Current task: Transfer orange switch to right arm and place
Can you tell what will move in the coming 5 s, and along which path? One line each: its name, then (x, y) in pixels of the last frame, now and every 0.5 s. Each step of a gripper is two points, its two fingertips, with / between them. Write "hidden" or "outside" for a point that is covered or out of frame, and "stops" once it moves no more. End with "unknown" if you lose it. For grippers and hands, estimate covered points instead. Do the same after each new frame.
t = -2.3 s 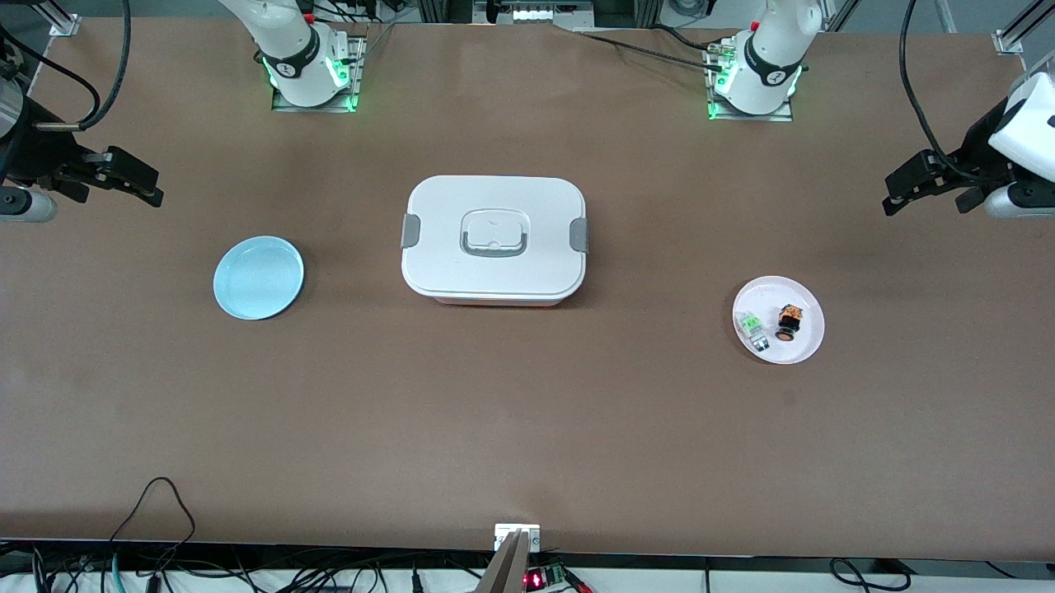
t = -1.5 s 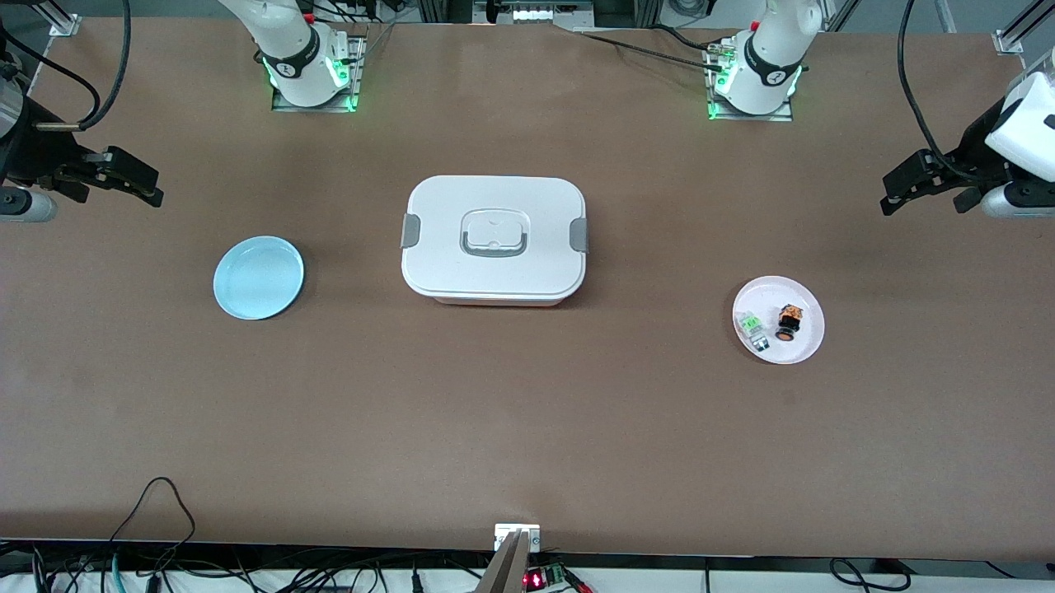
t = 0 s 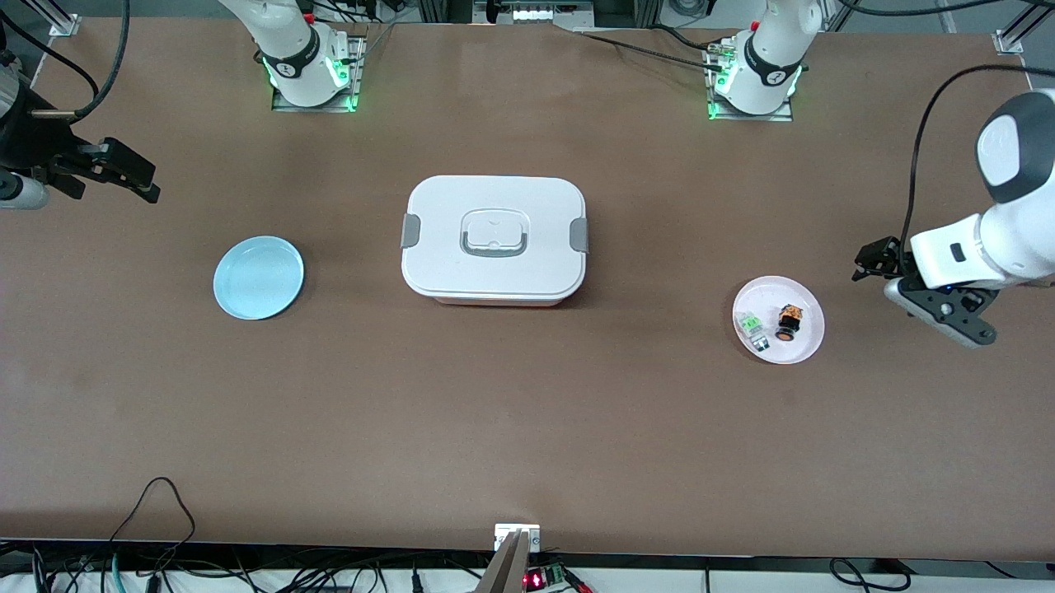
orange and black switch: (790, 323) (790, 323) (790, 323) (790, 323) (790, 323) (793, 324) (766, 311) (696, 274) (584, 210) (498, 176) (469, 170)
robot's left gripper: (855, 276)/(906, 308) (835, 297)/(862, 342) (808, 301)/(812, 345) (794, 303)/(790, 344) (788, 305)/(783, 344) (786, 312)/(783, 342) (774, 306)/(775, 339) (690, 251)/(688, 289) (587, 186)/(578, 231) (487, 146)/(481, 199) (468, 138)/(462, 192)
robot's right gripper: (83, 190)/(152, 195) (87, 189)/(155, 193) (87, 192)/(154, 197) (85, 192)/(152, 197) (85, 192)/(152, 197) (85, 192)/(152, 197) (85, 192)/(152, 197) (85, 192)/(152, 197) (87, 193)/(154, 199) (135, 188)/(190, 188) (218, 173)/(221, 165)

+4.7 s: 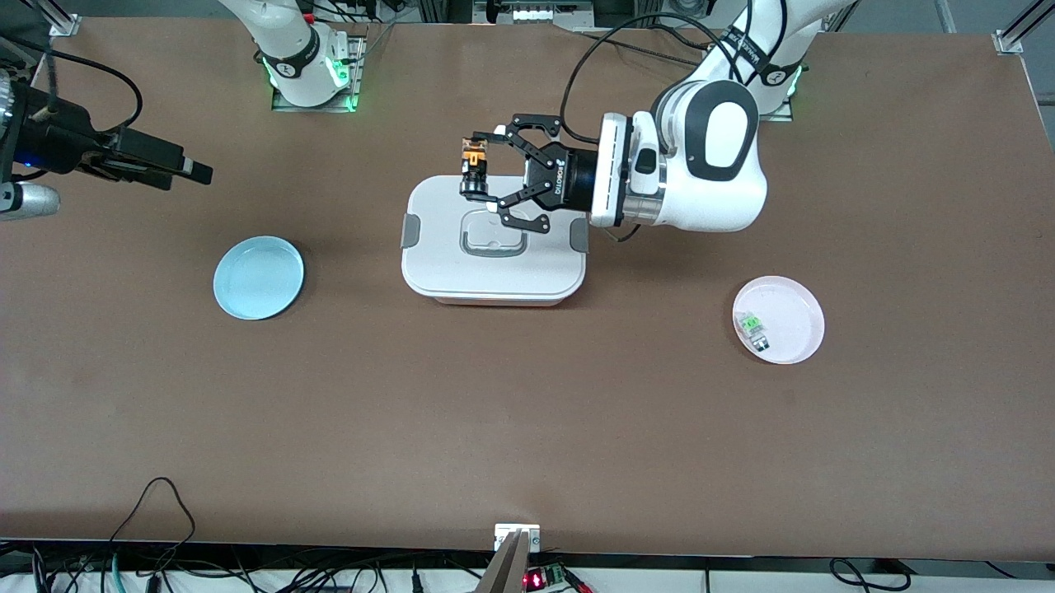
orange and black switch: (473, 170) (462, 167) (402, 137) (370, 124) (359, 120) (359, 120) (359, 120) (357, 124) (333, 150) (273, 203) (236, 249)
robot's left gripper: (471, 139)/(465, 193) (458, 138)/(454, 193) (395, 104)/(395, 161) (355, 83)/(358, 141) (350, 85)/(354, 143) (350, 85)/(354, 144) (349, 85)/(353, 144) (367, 92)/(377, 173) (565, 251)/(592, 327) (814, 360)/(858, 415) (908, 357)/(963, 404)
robot's right gripper: (172, 181)/(210, 175) (243, 172)/(234, 163) (315, 169)/(302, 156) (365, 150)/(353, 140) (369, 119)/(357, 109) (375, 111)/(367, 105) (375, 110)/(370, 107) (374, 113)/(369, 109) (346, 146)/(352, 132) (254, 208)/(266, 189) (223, 257)/(229, 237)

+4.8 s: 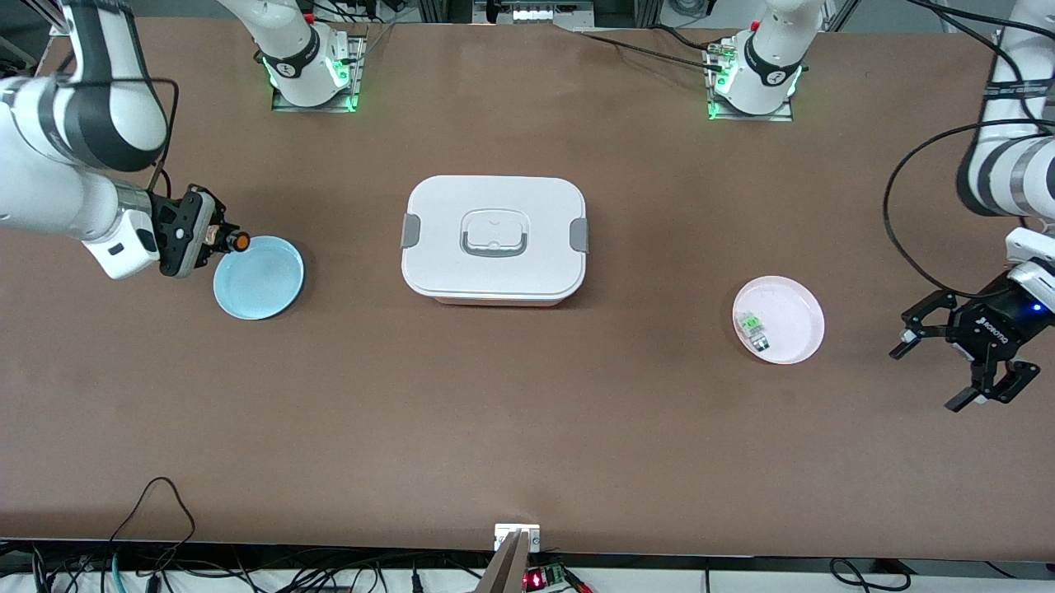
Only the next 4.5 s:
orange and black switch: (232, 241) (243, 266) (250, 272) (258, 278) stops
robot's left gripper: (895, 362)/(947, 410) (969, 343)/(1030, 393) (987, 322)/(1053, 373) (939, 276)/(1010, 312) (861, 230)/(929, 241) (843, 226)/(911, 233) (861, 230)/(928, 234) (871, 235)/(938, 238) (880, 249)/(945, 250) (882, 257)/(949, 255)
robot's right gripper: (224, 245)/(232, 224) (233, 275)/(238, 257) (239, 287)/(243, 269) (251, 291)/(255, 271) (235, 303)/(249, 262) (208, 287)/(240, 251) (146, 256)/(197, 235) (111, 211)/(172, 198) (80, 176)/(143, 182) (62, 169)/(128, 178)

